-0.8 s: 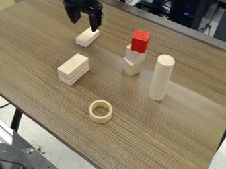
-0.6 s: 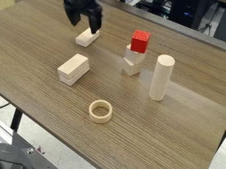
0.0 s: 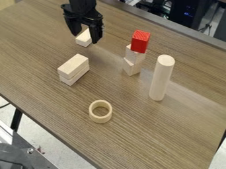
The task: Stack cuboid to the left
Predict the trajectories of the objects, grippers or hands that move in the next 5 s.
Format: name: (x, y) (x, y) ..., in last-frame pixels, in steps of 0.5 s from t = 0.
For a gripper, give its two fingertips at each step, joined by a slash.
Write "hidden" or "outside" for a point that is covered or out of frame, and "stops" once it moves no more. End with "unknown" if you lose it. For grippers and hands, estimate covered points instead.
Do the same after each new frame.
plain wooden cuboid: (73, 66) (73, 66) (73, 66) (73, 66) (73, 66) (72, 65) (71, 63) (74, 47) (77, 30) (77, 28) (80, 27)
black robot gripper: (75, 36)/(94, 43) (73, 42)/(92, 51) (72, 47)/(90, 56) (70, 51)/(88, 62) (68, 54)/(87, 66) (66, 59)/(82, 68) (65, 61)/(79, 69) (69, 45)/(83, 52) (71, 28)/(86, 34) (72, 26)/(86, 32) (74, 25)/(88, 31)

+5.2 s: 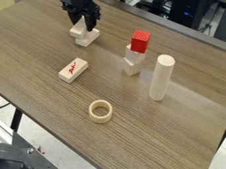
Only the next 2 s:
plain wooden cuboid: (81, 27) (82, 27) (84, 27) (86, 28) (87, 31)
black robot gripper: (75, 25)/(89, 31) (76, 25)/(91, 31) (78, 26)/(93, 31) (79, 27)/(95, 33) (78, 31)/(98, 38)

